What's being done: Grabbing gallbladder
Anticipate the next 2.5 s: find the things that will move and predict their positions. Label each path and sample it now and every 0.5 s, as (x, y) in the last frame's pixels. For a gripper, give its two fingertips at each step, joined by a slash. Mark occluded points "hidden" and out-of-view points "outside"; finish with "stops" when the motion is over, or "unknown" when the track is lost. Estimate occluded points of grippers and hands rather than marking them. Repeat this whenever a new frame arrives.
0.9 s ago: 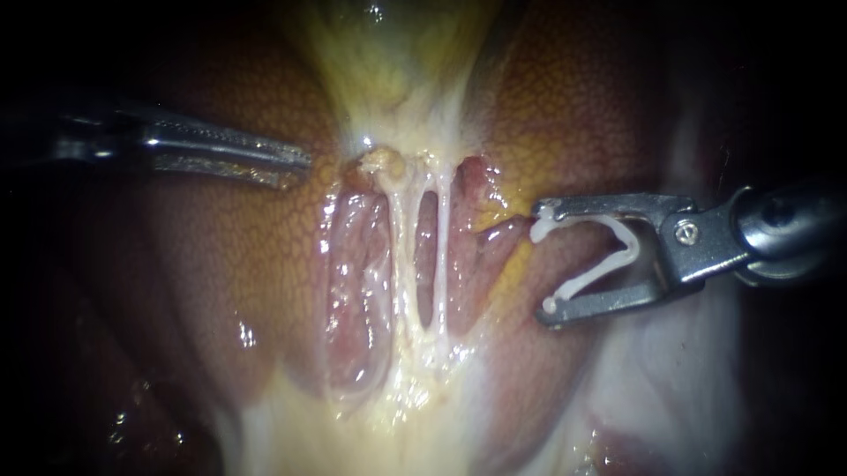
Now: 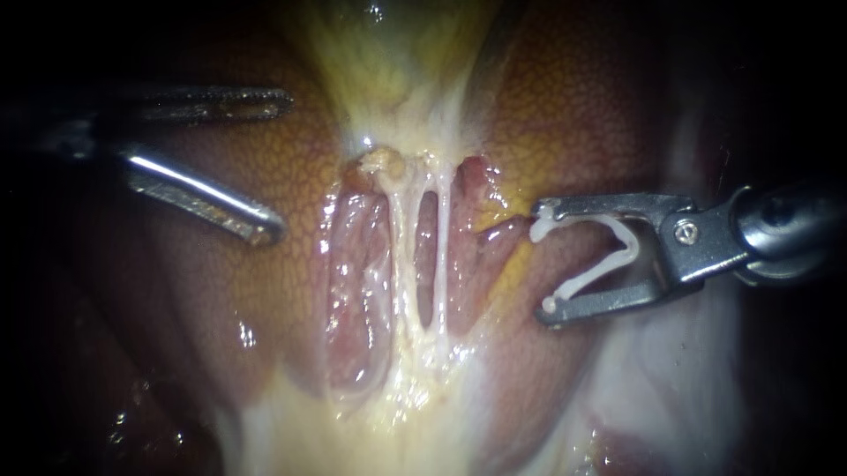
left gripper: (291, 99)/(279, 234) (347, 112)/(343, 234) (384, 124)/(385, 229) (392, 143)/(394, 199) (382, 153)/(386, 174) (342, 125)/(344, 143)

